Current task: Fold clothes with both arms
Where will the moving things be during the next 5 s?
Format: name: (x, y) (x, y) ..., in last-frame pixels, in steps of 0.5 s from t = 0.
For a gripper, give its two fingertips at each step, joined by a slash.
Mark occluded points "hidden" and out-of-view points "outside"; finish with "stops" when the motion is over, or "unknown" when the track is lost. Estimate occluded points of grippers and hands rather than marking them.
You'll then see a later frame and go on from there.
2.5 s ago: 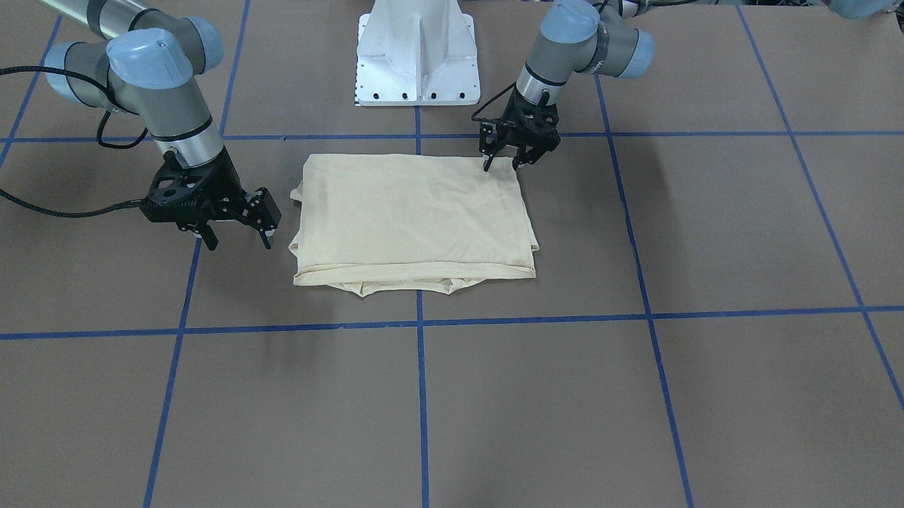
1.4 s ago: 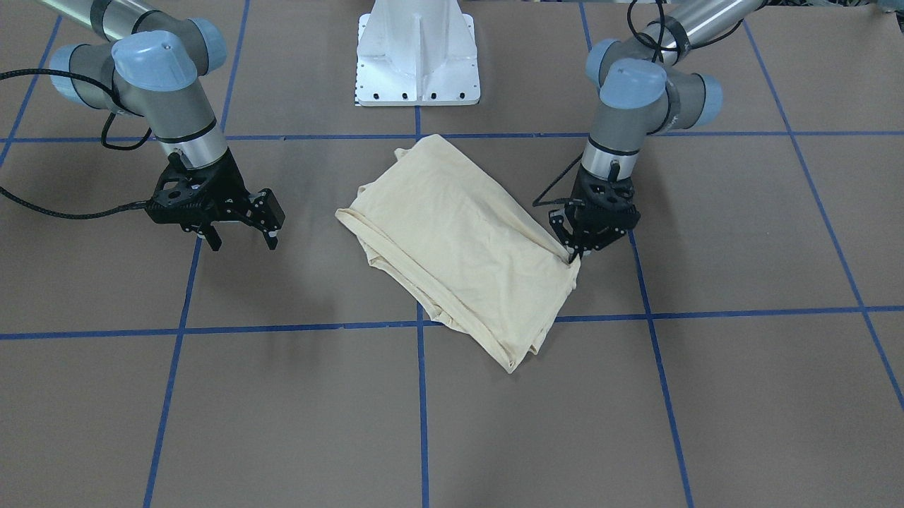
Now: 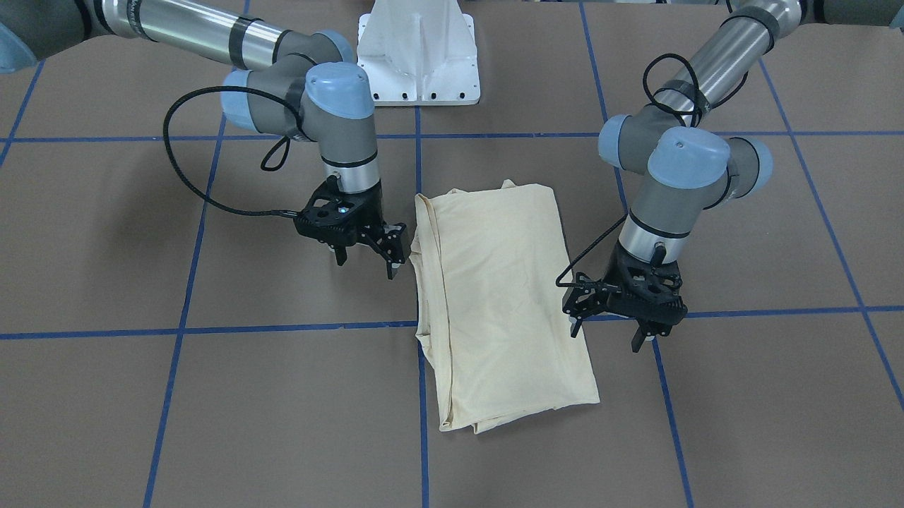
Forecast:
cream folded garment: (500, 306) (500, 306) (500, 306) (500, 306) (500, 306) (482, 296) (459, 281) (439, 270) stops
robot's left gripper: (631, 349)/(575, 335) (629, 344)/(574, 330) (629, 344)/(574, 330) (629, 343)/(574, 330) (629, 343)/(573, 329) (625, 341)/(570, 327) (623, 340)/(568, 327) (618, 337)/(564, 324) stops
robot's right gripper: (388, 276)/(342, 264) (419, 264)/(386, 254) (414, 255)/(401, 251) (416, 252)/(406, 249) (411, 250)/(411, 250) (368, 227)/(368, 227) (356, 205)/(352, 204) (391, 202)/(353, 195) (400, 189)/(355, 185) (423, 196)/(373, 202) (402, 189)/(354, 195)

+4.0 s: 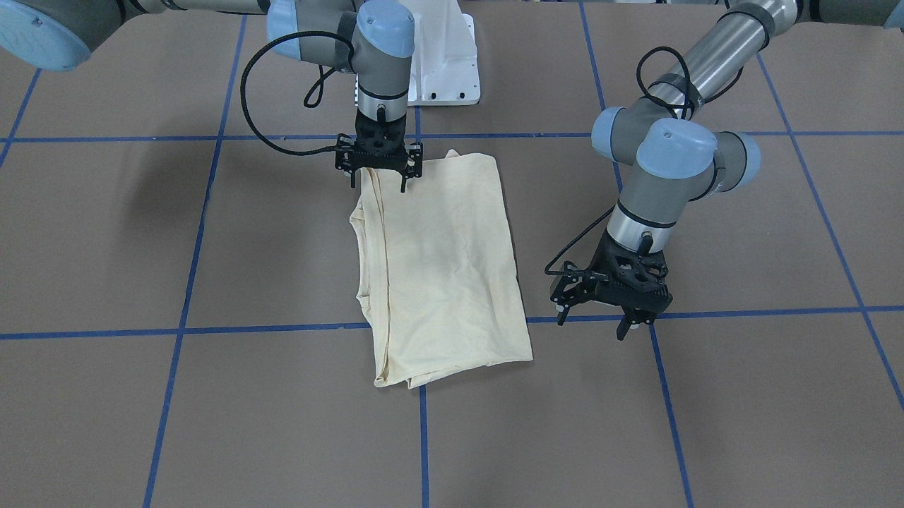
robot's right gripper: (401, 190)/(355, 186) (420, 196)/(370, 200) (405, 190)/(356, 196) (393, 188)/(348, 192) (381, 189)/(339, 194) (369, 189)/(330, 194) (326, 191)/(285, 195) (318, 196)/(272, 202) (366, 256)/(315, 261) (377, 293)/(327, 296) (343, 309)/(291, 311)

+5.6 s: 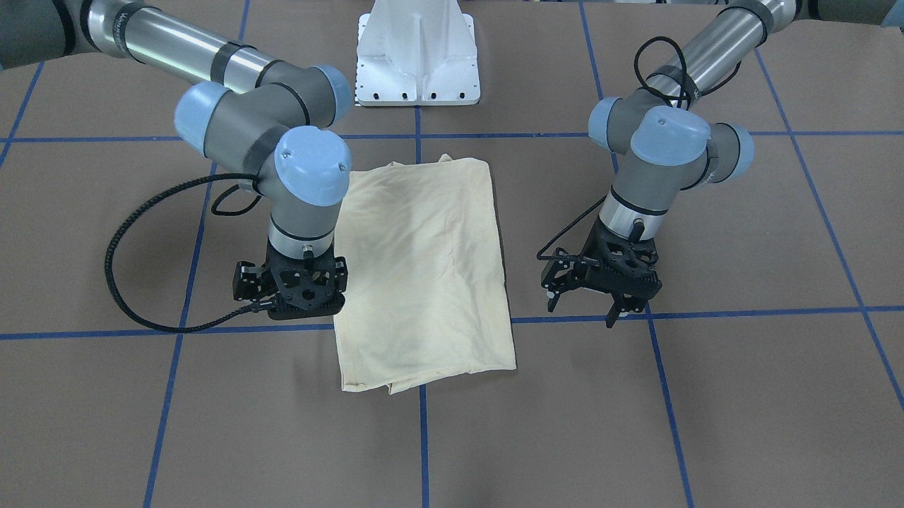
robot's left gripper: (605, 324)/(552, 309) (551, 262)/(504, 247) (513, 191)/(469, 179) (503, 178)/(464, 168) (493, 174)/(466, 167) (488, 171)/(464, 164) (484, 171)/(468, 167) (481, 171)/(472, 168) stops
robot's right gripper: (316, 302)/(258, 307) (311, 241)/(252, 244) (331, 195)/(276, 198) (335, 191)/(284, 196) (336, 191)/(284, 196) (337, 192)/(285, 196) (342, 190)/(291, 195) (345, 197)/(296, 198) (373, 194)/(330, 188) (392, 198)/(360, 188) (394, 196)/(365, 187)

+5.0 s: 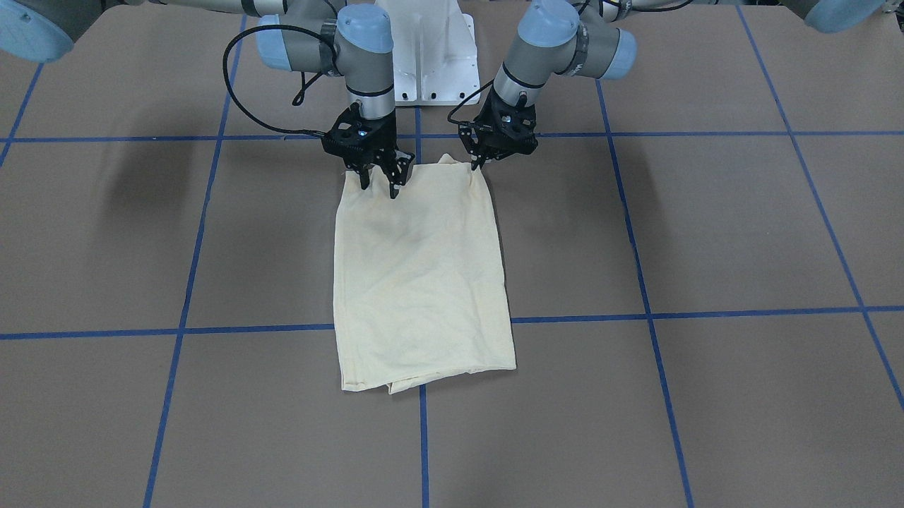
cream folded garment: (421, 275) (422, 276) (422, 276) (418, 262) (413, 246) (408, 233) (403, 221) (401, 224) (400, 234) stops
robot's left gripper: (476, 169)/(474, 168) (475, 168)/(474, 168) (474, 168)/(473, 168) (472, 165)/(471, 164) (458, 124)/(457, 124) (453, 76)/(452, 76) (456, 124)/(455, 123) (471, 194)/(470, 194) (482, 240)/(479, 240) (519, 259)/(480, 249) (563, 273)/(511, 255)
robot's right gripper: (394, 196)/(366, 187) (393, 196)/(371, 189) (385, 194)/(382, 193) (384, 190)/(383, 190) (378, 140)/(376, 140) (366, 98)/(364, 97) (363, 159)/(361, 159) (362, 205)/(360, 205) (361, 243)/(358, 242) (379, 265)/(352, 258) (418, 235)/(368, 221)

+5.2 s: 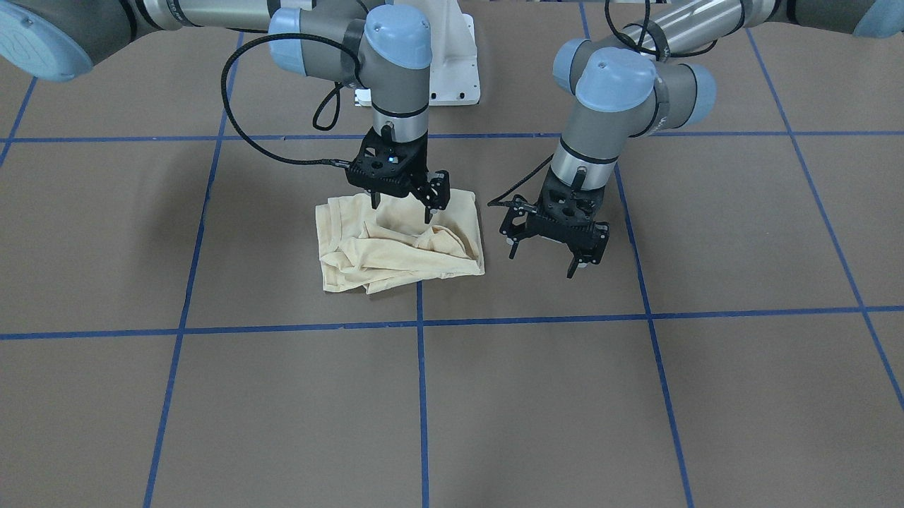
robot's left gripper: (567, 274)/(514, 256) (569, 272)/(516, 254) (573, 266)/(520, 248) (575, 263)/(522, 245) (594, 239)/(541, 220) (668, 181)/(609, 165) (817, 171)/(747, 157) outside outside outside outside
robot's right gripper: (426, 221)/(378, 208) (431, 218)/(385, 206) (415, 285)/(376, 277) (402, 337)/(359, 328) (335, 320)/(275, 310) (141, 284)/(68, 285) outside outside outside outside outside

